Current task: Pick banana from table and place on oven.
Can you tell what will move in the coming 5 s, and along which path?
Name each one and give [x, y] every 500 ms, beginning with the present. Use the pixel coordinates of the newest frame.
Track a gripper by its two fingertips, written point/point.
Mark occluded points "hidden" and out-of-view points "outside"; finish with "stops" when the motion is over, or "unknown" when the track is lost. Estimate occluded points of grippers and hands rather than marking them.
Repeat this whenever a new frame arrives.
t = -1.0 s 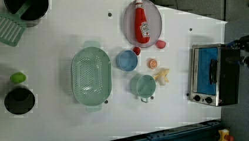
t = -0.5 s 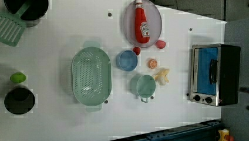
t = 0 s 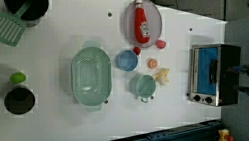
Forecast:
peeled toy banana: [162, 77] [162, 77] [162, 77] [161, 78] [160, 77] [166, 73] [185, 71] [219, 67] [247, 65] [242, 72] [243, 87]
black robot gripper: [226, 70]/[233, 87] [182, 70]/[192, 84] [166, 68]/[175, 80] [156, 72]/[165, 83] [156, 74]/[162, 80] [161, 71]/[167, 76] [178, 71]/[183, 76] outside outside [239, 70]/[246, 75] [242, 84]/[248, 90]

